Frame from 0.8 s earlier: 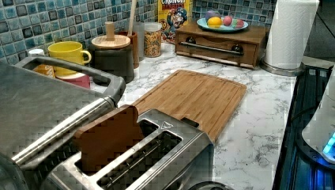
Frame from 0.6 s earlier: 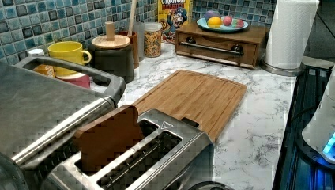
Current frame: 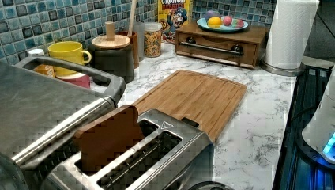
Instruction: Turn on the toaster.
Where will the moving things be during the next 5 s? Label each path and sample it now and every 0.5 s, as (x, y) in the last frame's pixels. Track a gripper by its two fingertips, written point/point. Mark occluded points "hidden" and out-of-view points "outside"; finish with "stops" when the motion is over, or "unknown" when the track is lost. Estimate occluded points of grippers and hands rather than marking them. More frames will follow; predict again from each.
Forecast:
black robot gripper: outside outside (186, 28)/(186, 27) (196, 45)/(195, 43) (216, 66)/(216, 65) (236, 92)/(236, 91) (224, 98)/(224, 96) (199, 97)/(199, 95) (197, 108)/(197, 107) (197, 108)/(198, 107) (211, 121)/(212, 119)

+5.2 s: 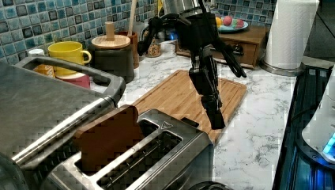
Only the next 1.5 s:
black robot gripper: (218, 128)/(219, 126) (209, 119)/(210, 117) (197, 120)/(199, 119) (188, 123)/(189, 122)

